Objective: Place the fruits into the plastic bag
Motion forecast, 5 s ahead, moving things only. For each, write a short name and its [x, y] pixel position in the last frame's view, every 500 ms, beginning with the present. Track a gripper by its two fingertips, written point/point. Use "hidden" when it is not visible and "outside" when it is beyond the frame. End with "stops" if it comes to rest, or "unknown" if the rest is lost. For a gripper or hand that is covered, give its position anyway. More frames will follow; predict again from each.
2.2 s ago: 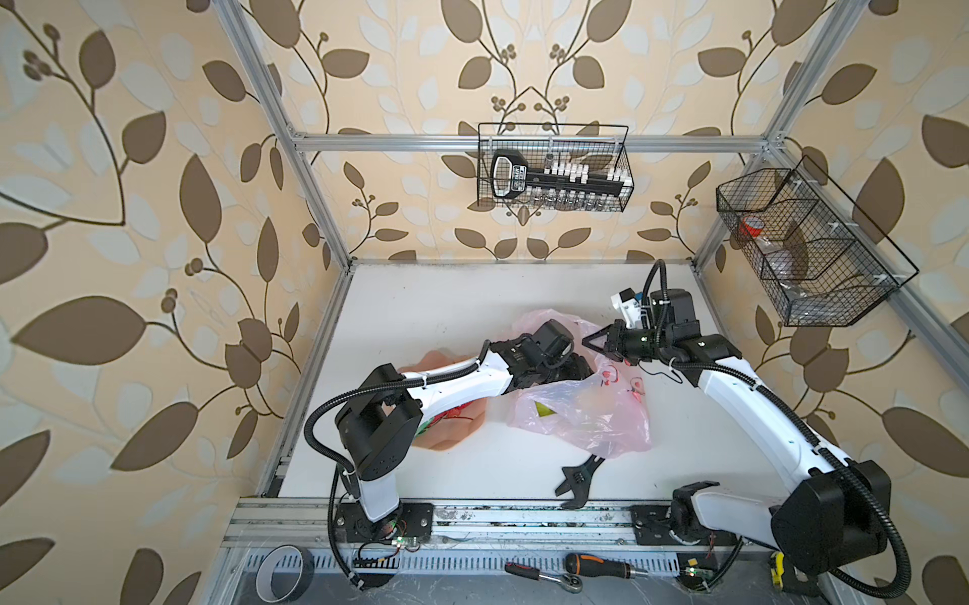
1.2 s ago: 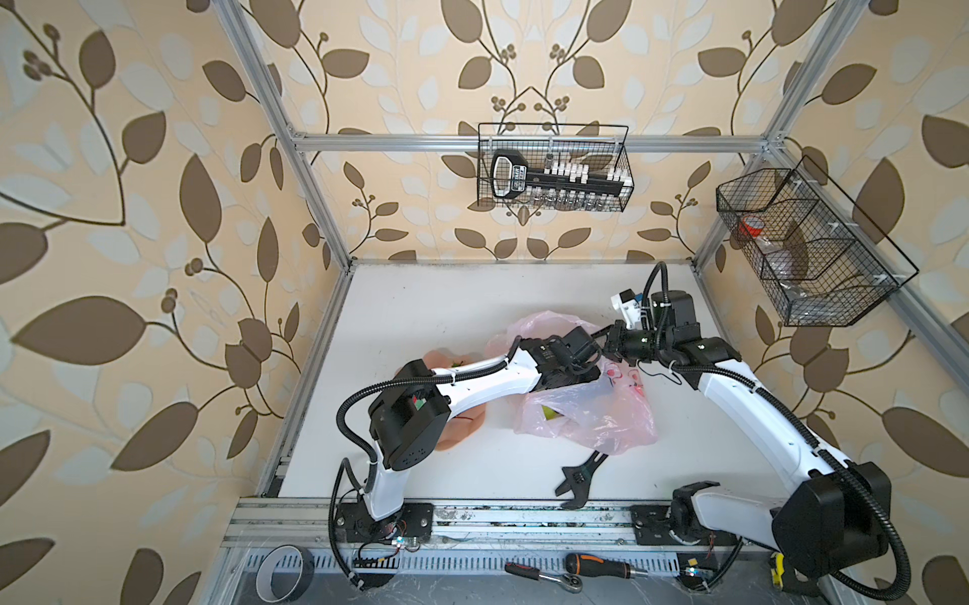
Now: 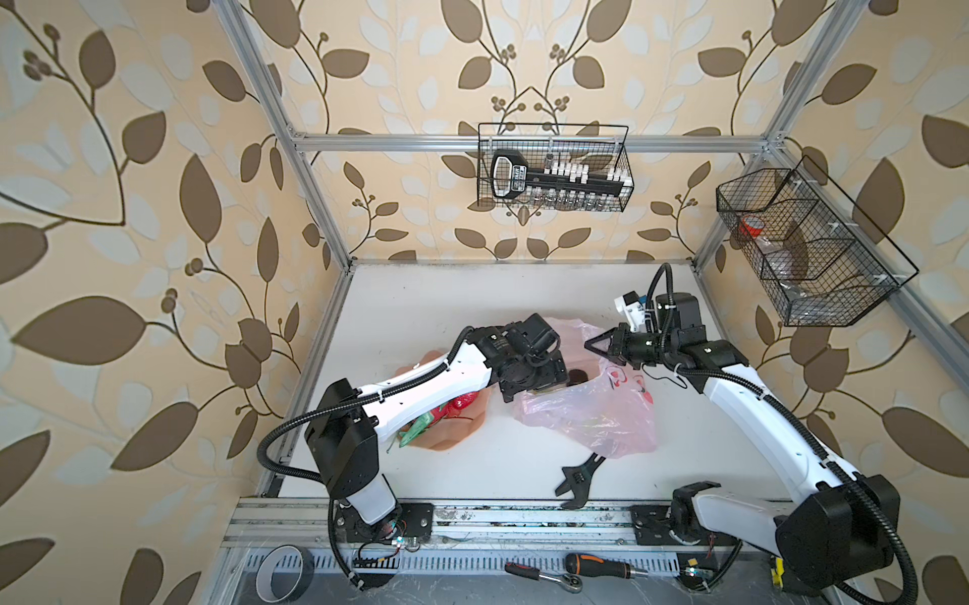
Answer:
red strawberry: [463, 398] [463, 398] [463, 398] [463, 398] [463, 398] [463, 398] [463, 398] [463, 399] [473, 397] [489, 392] [503, 388]
robot's left gripper: [524, 390]/[563, 376] [478, 385]/[517, 371] [459, 385]/[502, 383] [457, 388]/[490, 401] [454, 384]/[482, 396] [455, 389]/[479, 399] [458, 391]/[479, 400] [459, 394]/[478, 401] [461, 386]/[480, 391] [476, 382]/[496, 384] [495, 383]/[513, 379]

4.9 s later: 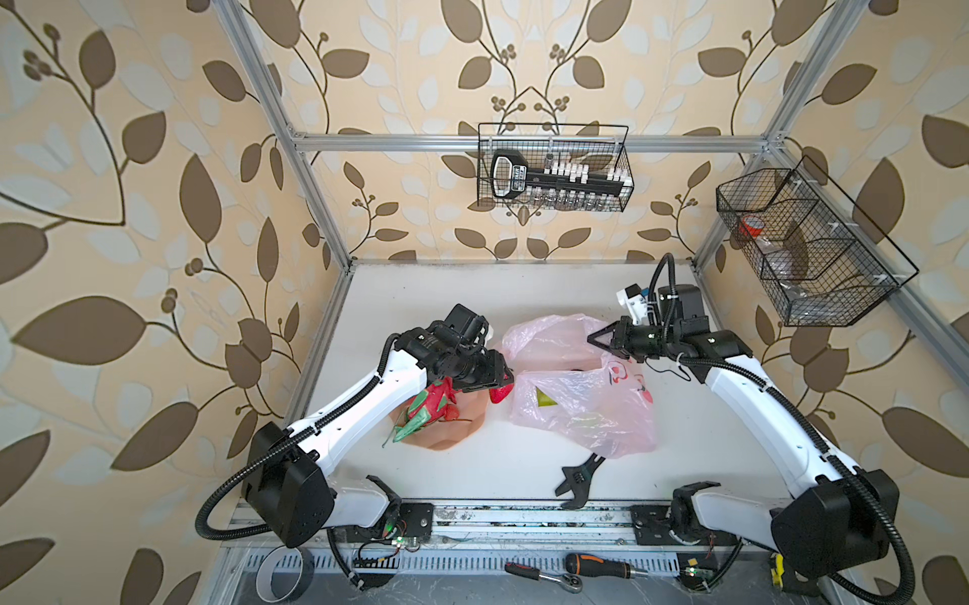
red strawberry: [501, 389] [509, 387] [520, 384] [538, 379] [553, 375] hidden hidden hidden hidden hidden hidden
robot's left gripper: [493, 383]/[511, 380] [504, 383]/[521, 377] [517, 383]/[533, 376] [536, 390]/[552, 384] [568, 393]/[585, 386] [580, 395]/[598, 388] [579, 398]/[602, 389] [575, 402]/[606, 389] [562, 402]/[598, 390] [544, 393]/[583, 386] [525, 396]/[564, 396]

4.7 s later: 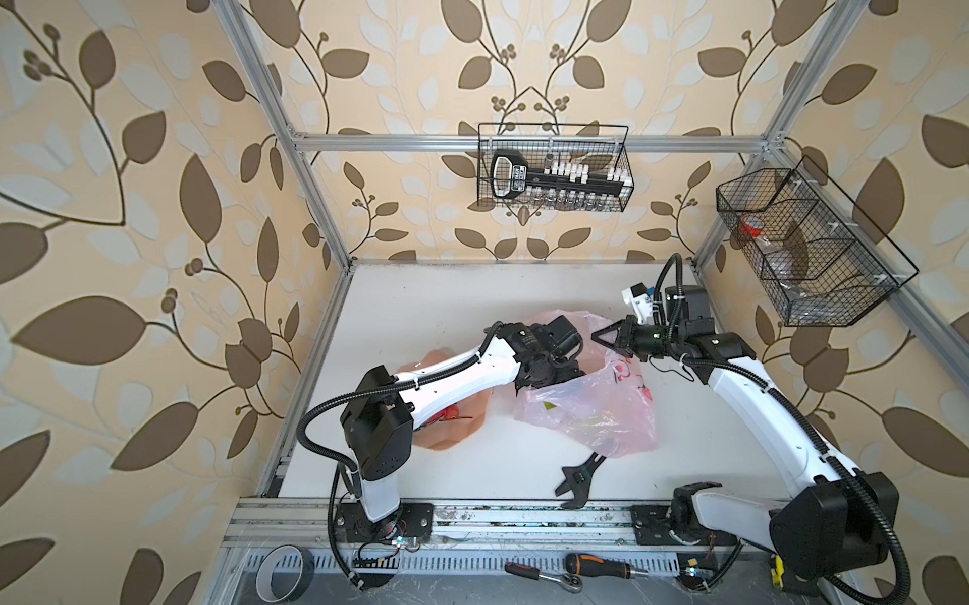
red strawberry: hidden hidden hidden [448, 386] [448, 386] [448, 386] [449, 386] [449, 387] [451, 382] [455, 373] [477, 381]
robot's left gripper: [537, 393]/[575, 388] [513, 397]/[552, 399] [468, 391]/[507, 393] [443, 380]/[478, 393] [442, 375]/[471, 393] [441, 373]/[467, 389] [446, 374]/[468, 388] [448, 381]/[464, 390] [452, 371]/[467, 379] [453, 362]/[470, 368] [468, 370]/[485, 370]

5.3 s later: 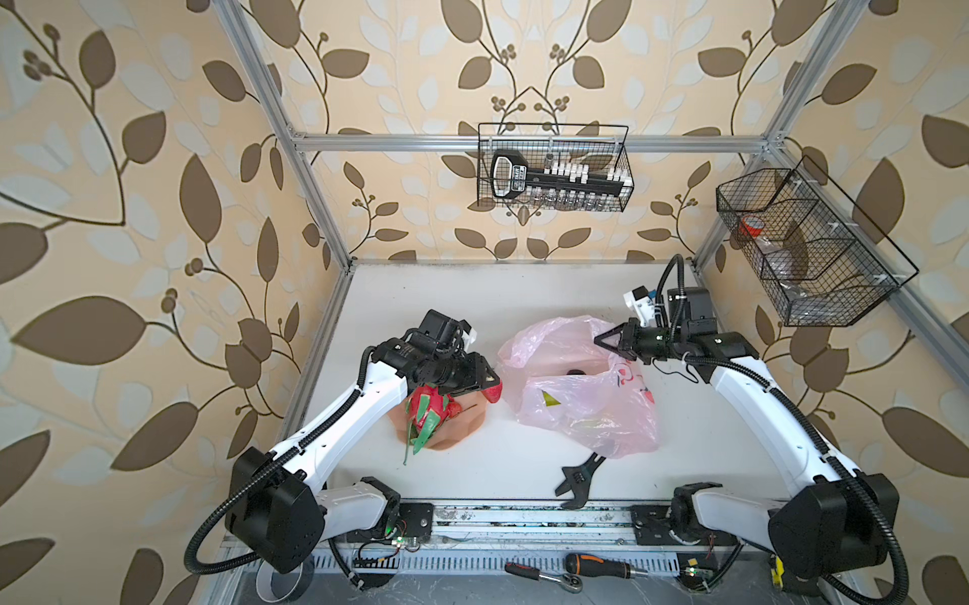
red strawberry: [491, 389] [508, 381] [533, 380] [558, 380] [574, 378] hidden hidden hidden hidden hidden hidden
robot's left gripper: [482, 385]/[497, 381] [497, 378]/[509, 370] [527, 385]/[539, 377] [558, 394]/[571, 387] [588, 399]/[603, 393] [596, 400]/[611, 394] [588, 402]/[621, 389] [570, 399]/[606, 388] [544, 393]/[583, 385] [507, 397]/[548, 391] [459, 402]/[496, 395]

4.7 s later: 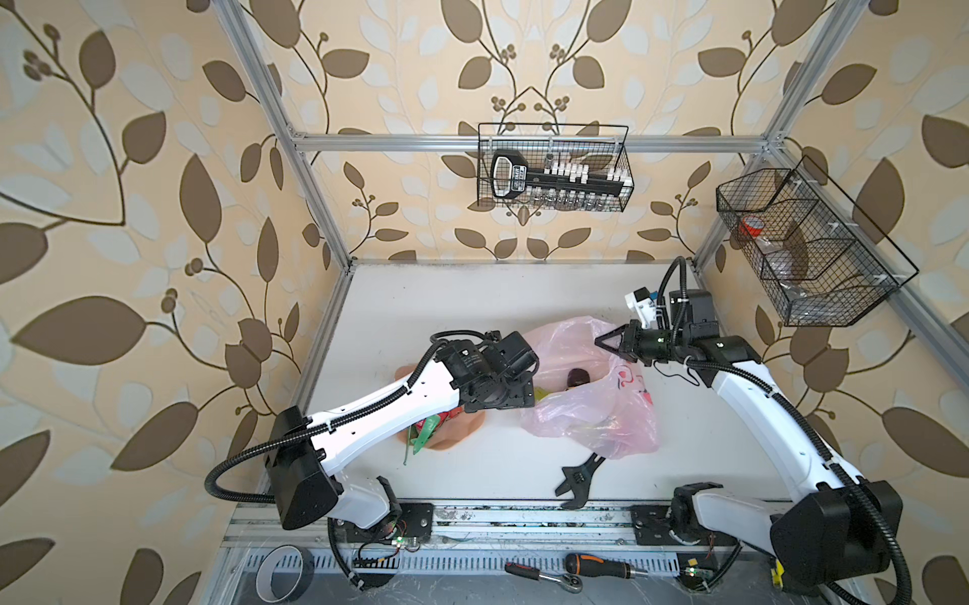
robot's left gripper: [485, 399]/[525, 394] [451, 410]/[481, 400] [451, 425]/[473, 411] [451, 421]/[470, 408] [450, 417]/[468, 406] [452, 413]/[468, 404] [451, 404]/[471, 393] [449, 399]/[471, 391] stops

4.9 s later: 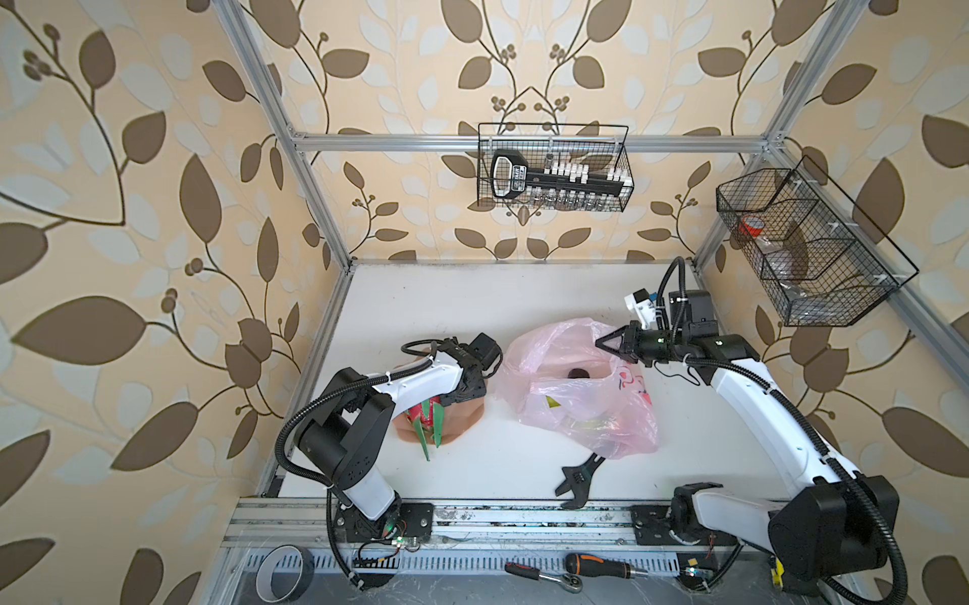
robot's left gripper: [449, 395]/[471, 389] [450, 394]/[471, 389] [445, 388]/[469, 383] [437, 386]/[467, 383] [438, 365]/[473, 361] [417, 371]/[457, 360] [404, 402]/[437, 376] [414, 403]/[439, 372] [419, 408]/[442, 376] [421, 410]/[442, 381] [412, 404]/[437, 376]

